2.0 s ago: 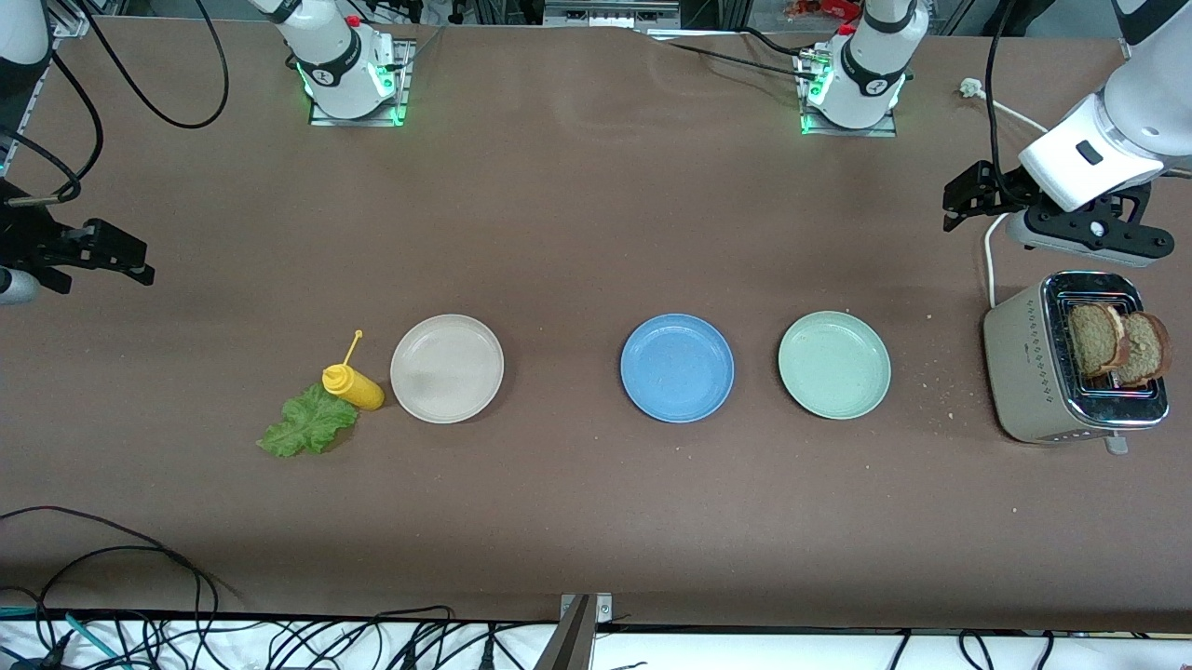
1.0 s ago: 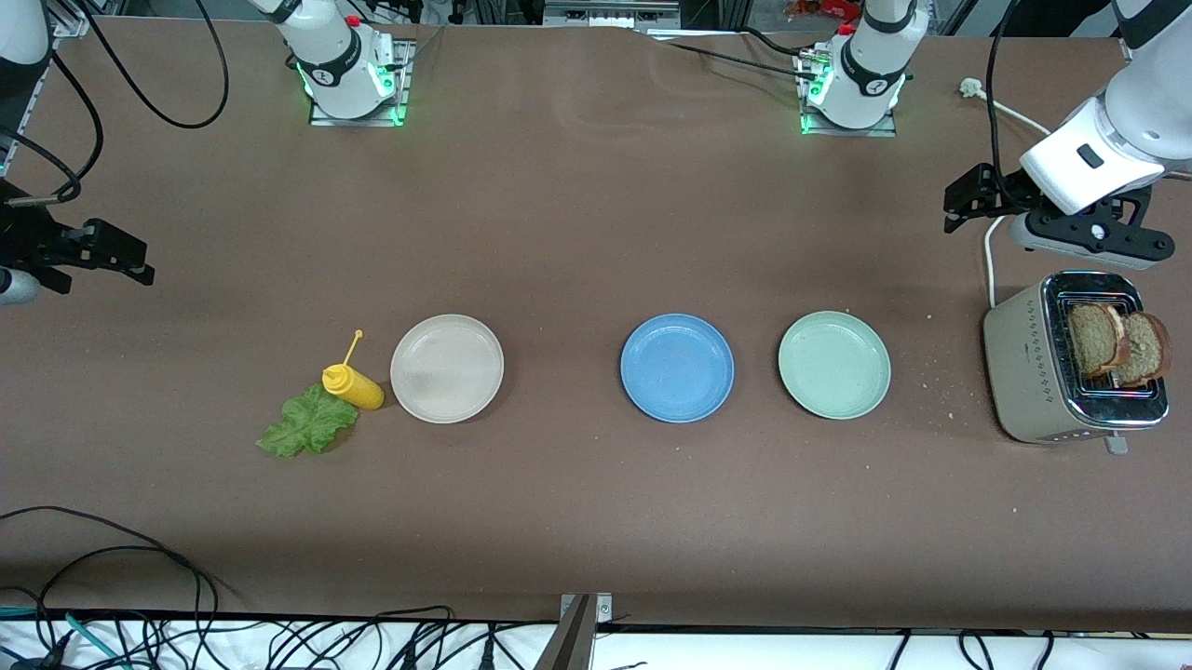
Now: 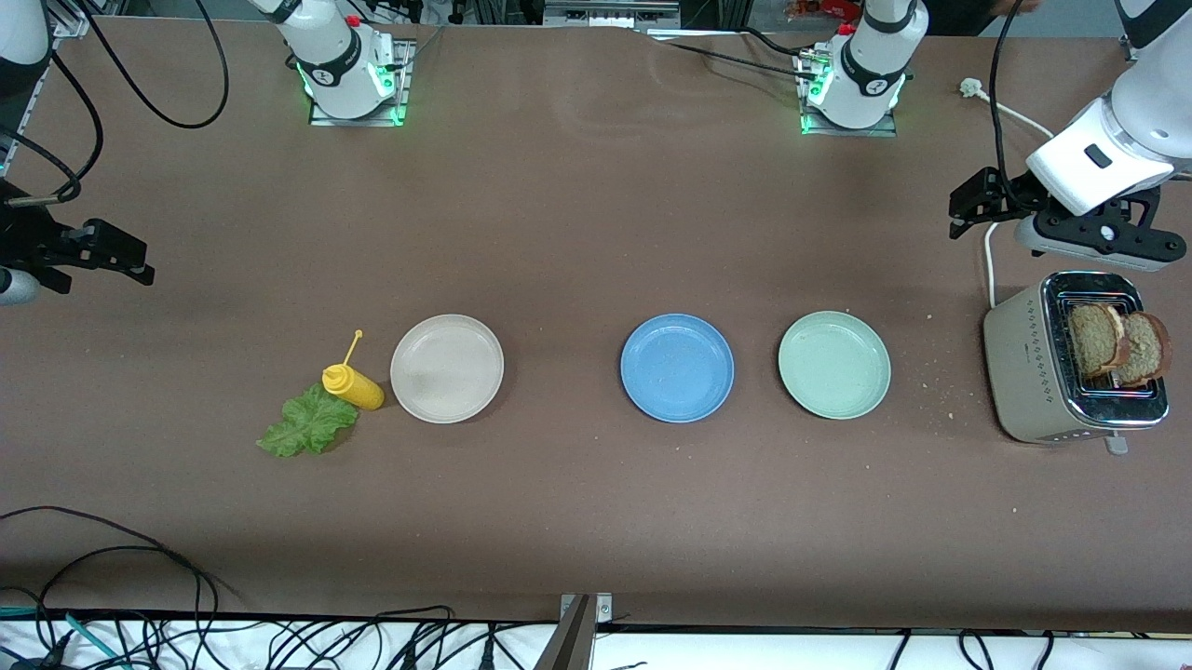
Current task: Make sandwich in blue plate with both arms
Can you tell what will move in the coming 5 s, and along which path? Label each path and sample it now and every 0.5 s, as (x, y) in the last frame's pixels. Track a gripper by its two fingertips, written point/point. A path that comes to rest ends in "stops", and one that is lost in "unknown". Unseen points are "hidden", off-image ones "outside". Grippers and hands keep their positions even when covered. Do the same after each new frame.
bread slice: (1095, 342) (1095, 342) (1095, 342) (1095, 342) (1095, 342) (1095, 342) (1100, 339) (1079, 322) (965, 302) (785, 299) (691, 335)
robot's left gripper: (955, 231)/(1030, 247) (974, 236)/(1051, 249) (1034, 245)/(1111, 252) (1118, 304)/(1189, 312) (1099, 325)/(1160, 330) (1081, 331)/(1112, 334) (1111, 333)/(1119, 334) (1131, 288)/(1138, 289) (989, 286)/(995, 289) (803, 288)/(807, 291) (698, 332)/(702, 335)

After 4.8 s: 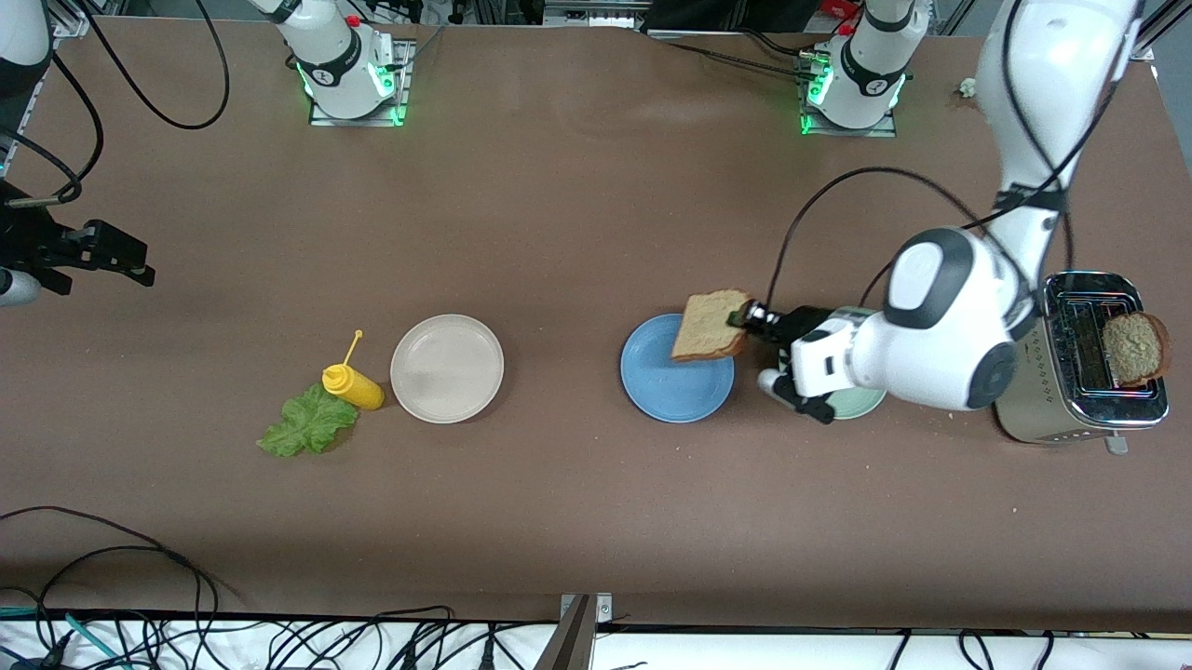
bread slice: (712, 324) (666, 349) (659, 355) (649, 345) stops
blue plate: (676, 367) (675, 366) (661, 362) (650, 351) (643, 342) stops
robot's left gripper: (731, 317)/(735, 319) (684, 342)/(687, 344) (680, 354)/(683, 356) (660, 338)/(664, 340) (666, 337)/(684, 343) (757, 355)/(796, 376) (911, 374)/(968, 396) (1029, 327)/(1108, 348) (1039, 299)/(1122, 321) (1030, 261)/(1116, 283) (1015, 244)/(1096, 265)
robot's right gripper: (71, 286)/(147, 279) (71, 286)/(147, 279) (75, 287)/(151, 279) (75, 287)/(151, 279) (74, 287)/(150, 279) (77, 289)/(152, 282) (102, 319)/(173, 312) (161, 343)/(224, 336) (199, 376)/(259, 369) (243, 401)/(296, 396) (260, 395)/(310, 390)

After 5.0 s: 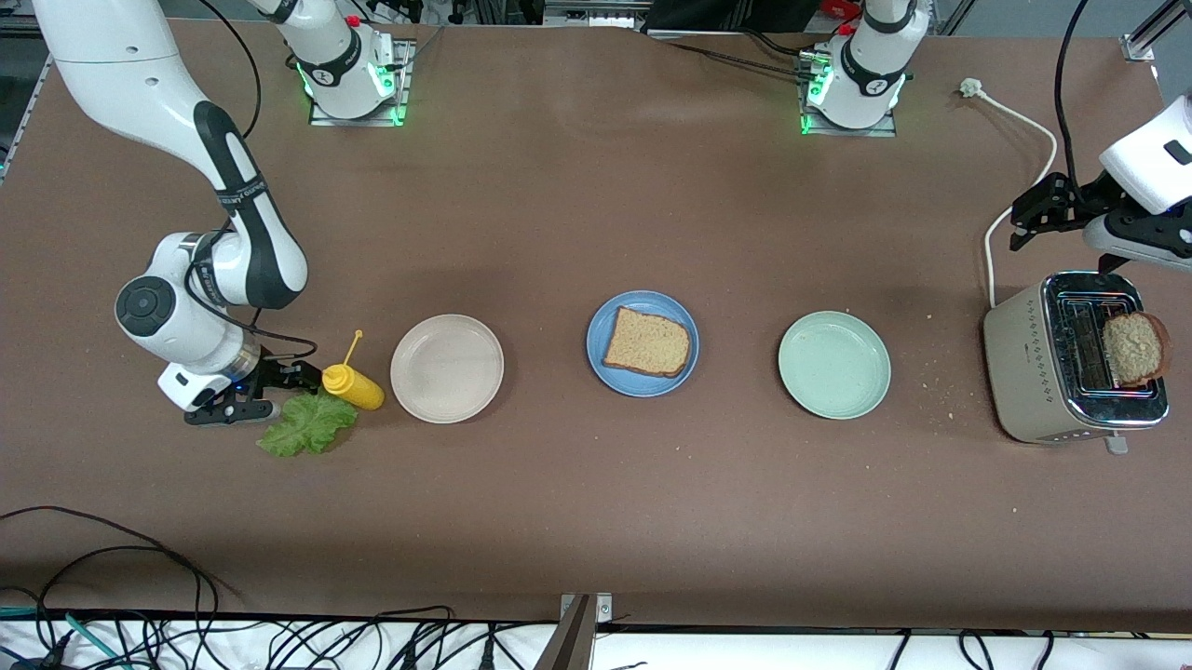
green lettuce leaf: (307, 423) (305, 424) (302, 426) (300, 428) (277, 391) (267, 346) (371, 331) (513, 345) (612, 358) (647, 352) (650, 345)
robot's left gripper: (1015, 244)/(1096, 265) (1005, 238)/(1082, 260) (1016, 241)/(1092, 261) (1016, 243)/(1092, 263) (1013, 243)/(1089, 264) (999, 250)/(1073, 271) (990, 248)/(1063, 271) stops
robot's right gripper: (260, 394)/(310, 390) (261, 407)/(311, 402) (275, 421)/(321, 416) (292, 421)/(303, 420) (275, 394)/(278, 393) (249, 334)/(252, 333) (348, 318)/(352, 318) (510, 341)/(513, 342) (615, 351)/(618, 352) (649, 347)/(651, 348) (645, 339)/(656, 344)

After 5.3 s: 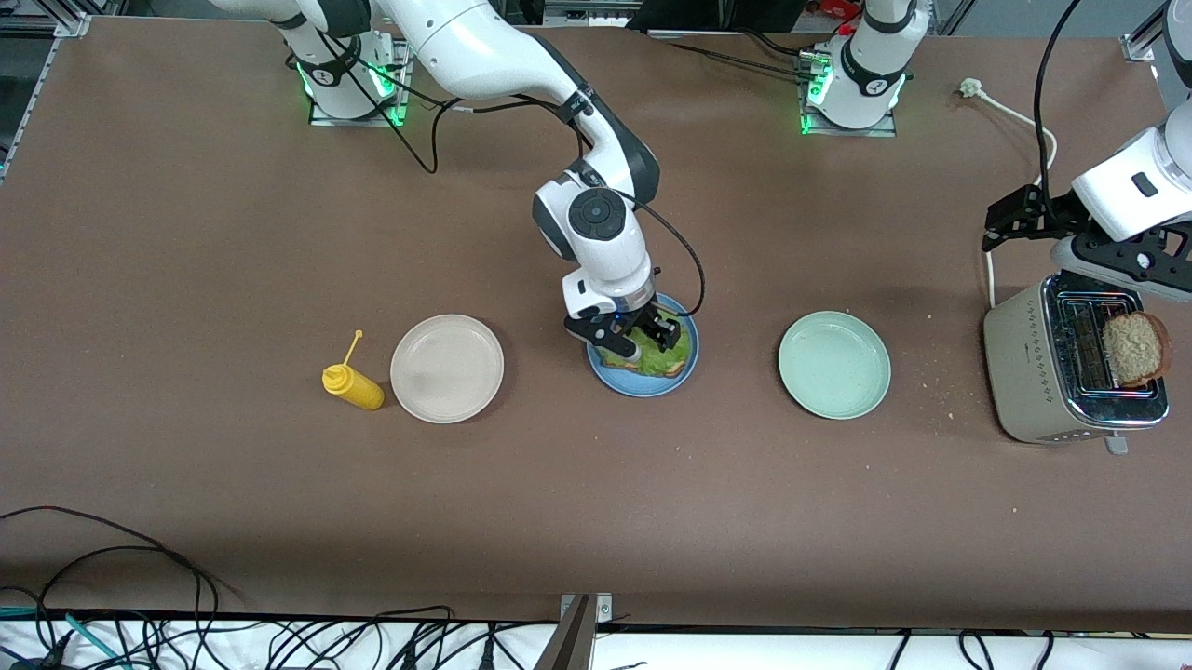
bread slice: (1134, 350) (1134, 350) (1134, 350) (1134, 350) (1134, 350) (1134, 350) (1134, 349) (1125, 345) (1089, 331) (1059, 327) (1050, 321)
robot's left gripper: (988, 244)/(1060, 267) (990, 244)/(1063, 267) (1049, 249)/(1124, 264) (1132, 268)/outside (1152, 319)/outside (1130, 344)/(1177, 354) (1141, 354)/(1148, 356) (1165, 339)/(1170, 340) (1148, 319)/(1154, 320) (1065, 325)/(1070, 327) (1067, 322)/(1073, 323)
robot's right gripper: (631, 333)/(662, 348) (585, 322)/(634, 339) (445, 355)/(502, 352) (342, 376)/(392, 343) (271, 384)/(297, 331) (276, 390)/(283, 335) (309, 404)/(314, 350) (333, 411)/(340, 361) (364, 411)/(370, 362) (382, 401)/(384, 380) (394, 400)/(394, 389)

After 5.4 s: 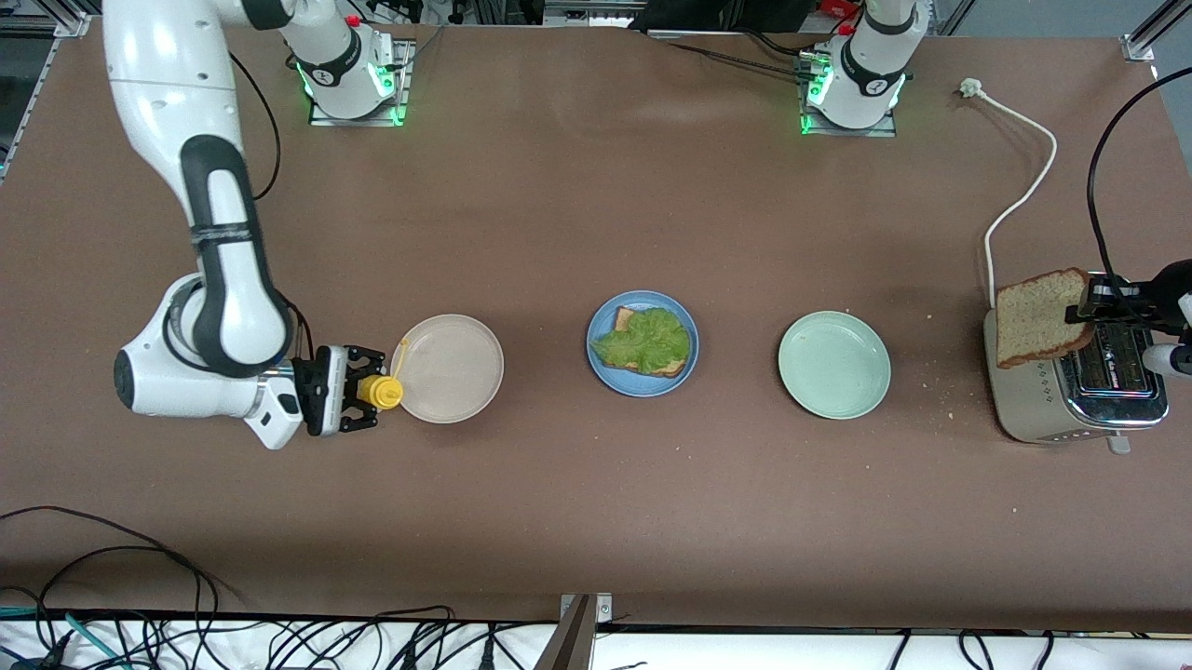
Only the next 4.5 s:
bread slice: (1043, 316) (1044, 304) (1045, 301) (1045, 301) (1045, 301) (1045, 301) (1044, 301) (1040, 301) (989, 300) (941, 298)
yellow mustard bottle: (376, 391) (432, 371) (485, 335) (524, 305) (547, 291) (550, 297) (543, 302) (519, 314) (463, 343) (423, 365)
robot's left gripper: (1069, 314)/(1075, 316) (1070, 303)/(1075, 304) (1069, 300)/(1075, 301) (1068, 299)/(1074, 300) (1068, 299)/(1074, 300) (1068, 299)/(1074, 300) (1068, 299)/(1073, 301) (1064, 300)/(1069, 301) (1048, 301)/(1053, 302) (872, 301)/(877, 302)
robot's right gripper: (394, 394)/(395, 386) (426, 380)/(427, 371) (460, 337)/(463, 329) (509, 304)/(512, 297) (523, 299)/(525, 293) (524, 307)/(526, 301) (525, 310)/(527, 303) (504, 321)/(506, 313) (461, 347)/(463, 338) (413, 374)/(414, 364)

